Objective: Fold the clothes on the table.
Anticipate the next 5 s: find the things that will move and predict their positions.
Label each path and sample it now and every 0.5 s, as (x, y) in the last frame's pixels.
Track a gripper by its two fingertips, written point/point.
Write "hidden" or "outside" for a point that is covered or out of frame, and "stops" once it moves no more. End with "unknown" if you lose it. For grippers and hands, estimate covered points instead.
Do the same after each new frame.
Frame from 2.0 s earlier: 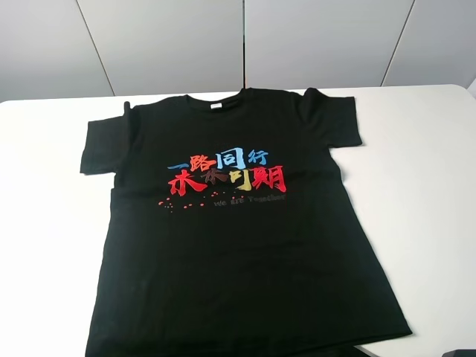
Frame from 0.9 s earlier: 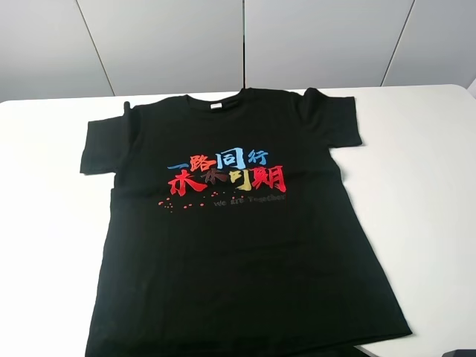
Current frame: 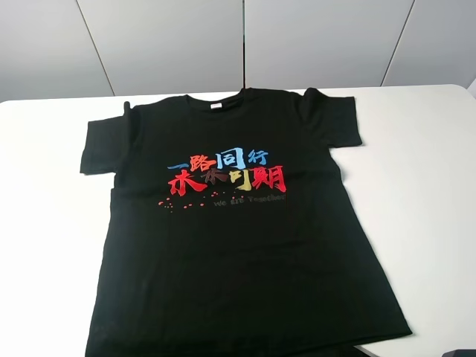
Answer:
left gripper: outside outside outside outside outside (98, 151)/(103, 145) (110, 179)/(116, 174) (115, 191)/(122, 181) (118, 199)/(125, 185) (121, 208)/(128, 188) (122, 211)/(128, 193)
right gripper: outside outside outside outside (390, 77)/(383, 67) (341, 142)/(335, 137) (333, 170)/(328, 163) (323, 188)/(319, 174) stops

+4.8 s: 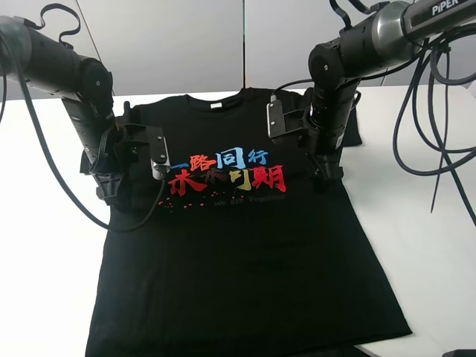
black printed T-shirt: (235, 223) (234, 220) (233, 218) (233, 215) (236, 179) (244, 108) (254, 43) (242, 87) (237, 128) (233, 151) (228, 144)
left gripper: (123, 213)/(129, 190) (121, 207)/(125, 197) (119, 203)/(122, 198) (118, 198)/(121, 194) (121, 153)/(125, 149) (129, 88)/(133, 85) (137, 29)/(140, 26) (118, 77)/(122, 74) (110, 135)/(114, 132) (107, 174)/(112, 171) (119, 158)/(123, 156)
right gripper: (320, 192)/(315, 171) (322, 186)/(319, 176) (324, 182)/(321, 178) (326, 180)/(323, 176) (340, 136)/(337, 133) (348, 74)/(345, 70) (341, 17)/(337, 14) (322, 68)/(319, 64) (319, 127)/(316, 124) (317, 162)/(314, 159) (311, 142)/(308, 138)

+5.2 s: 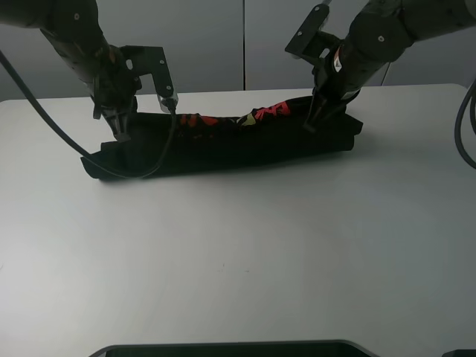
black printed T-shirt: (227, 140) (229, 129) (223, 135) (219, 134) (218, 133) (227, 130) (233, 129) stops
left gripper: (125, 149)/(129, 147) (132, 149)/(136, 147) (135, 159)/(138, 157) (135, 159)/(138, 157) (142, 156)/(135, 145) (155, 124)/(141, 119) (167, 102)/(145, 103) (153, 113)/(139, 108) (151, 114)/(125, 114) (151, 117)/(126, 120) (149, 123)/(124, 124)
right gripper: (309, 132)/(306, 129) (319, 132)/(316, 128) (309, 137)/(306, 133) (302, 142)/(298, 138) (305, 140)/(297, 131) (316, 112)/(306, 105) (328, 91)/(314, 85) (375, 90)/(342, 94) (375, 86)/(344, 86) (365, 109)/(333, 104) (361, 122)/(335, 115)

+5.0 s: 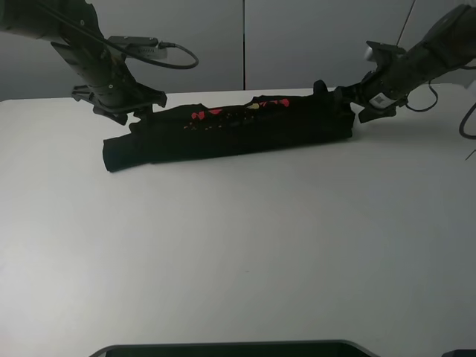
black printed T-shirt: (233, 129) (233, 129) (233, 129) (236, 129) (242, 129) (245, 129) (233, 128) (230, 129) (226, 131) (223, 132) (219, 133)
left gripper: (149, 123)/(124, 124) (153, 133)/(130, 135) (157, 144)/(136, 145) (164, 151)/(145, 151) (175, 153)/(158, 150) (185, 154)/(170, 150) (193, 153)/(178, 151) (197, 156)/(182, 152) (201, 159)/(186, 154) (203, 163)/(188, 156) (193, 162)/(182, 158)
right gripper: (361, 122)/(335, 115) (350, 125)/(333, 118) (340, 127)/(331, 121) (336, 125)/(332, 119) (341, 116)/(337, 111) (336, 106)/(332, 100) (295, 87)/(292, 82) (269, 86)/(266, 80) (243, 84)/(239, 79) (219, 85)/(216, 80) (207, 89)/(203, 84)

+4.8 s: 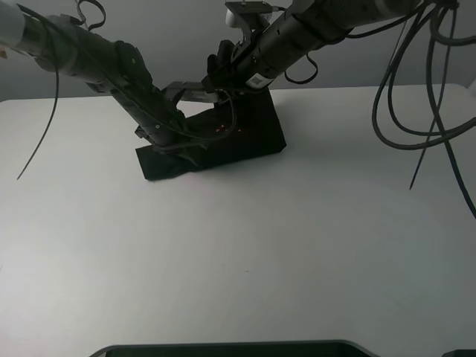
black printed T-shirt: (222, 133) (214, 134) (205, 137) (197, 141) (194, 145) (193, 146) (187, 146) (184, 149) stops
left gripper: (199, 166)/(185, 159) (184, 157)/(177, 156) (172, 159)/(165, 159) (168, 166)/(150, 160) (163, 175)/(131, 159) (138, 162)/(102, 145) (114, 124)/(74, 114) (119, 120)/(79, 110) (120, 112)/(80, 103) (104, 91)/(61, 79) (66, 43)/(15, 24)
right gripper: (210, 90)/(207, 85) (202, 87)/(198, 82) (196, 92)/(193, 87) (193, 95)/(189, 90) (190, 99)/(187, 94) (187, 103)/(183, 98) (173, 112)/(169, 106) (167, 119)/(150, 116) (168, 127)/(144, 123) (195, 122)/(182, 113) (262, 44)/(243, 48)

